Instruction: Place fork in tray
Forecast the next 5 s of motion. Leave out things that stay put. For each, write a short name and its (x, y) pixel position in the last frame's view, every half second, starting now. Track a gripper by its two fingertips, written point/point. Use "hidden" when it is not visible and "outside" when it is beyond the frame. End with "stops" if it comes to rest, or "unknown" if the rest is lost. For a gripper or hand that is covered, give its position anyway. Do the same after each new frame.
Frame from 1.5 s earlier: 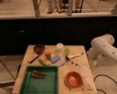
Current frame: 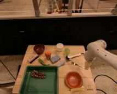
robot's right gripper: (86, 68)/(84, 56) (85, 69)/(83, 57) (84, 69)/(82, 57) (83, 69)/(82, 58) (83, 69)/(82, 59) (83, 70)/(82, 59) (82, 70)/(81, 59) (82, 70)/(81, 59) stops

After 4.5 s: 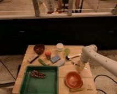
robot's right gripper: (81, 70)/(80, 59) (81, 70)/(80, 59) (81, 70)/(80, 59) (81, 70)/(80, 60) (81, 70)/(80, 60) (81, 70)/(80, 60) (81, 69)/(80, 61) (81, 67)/(81, 62) (81, 68)/(80, 62) (82, 66)/(81, 60) (81, 70)/(79, 60)

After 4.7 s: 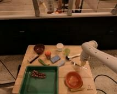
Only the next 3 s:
robot's right gripper: (82, 68)/(81, 59) (80, 72)/(78, 61) (79, 70)/(78, 64) (79, 67)/(79, 66) (79, 67)/(79, 66) stops

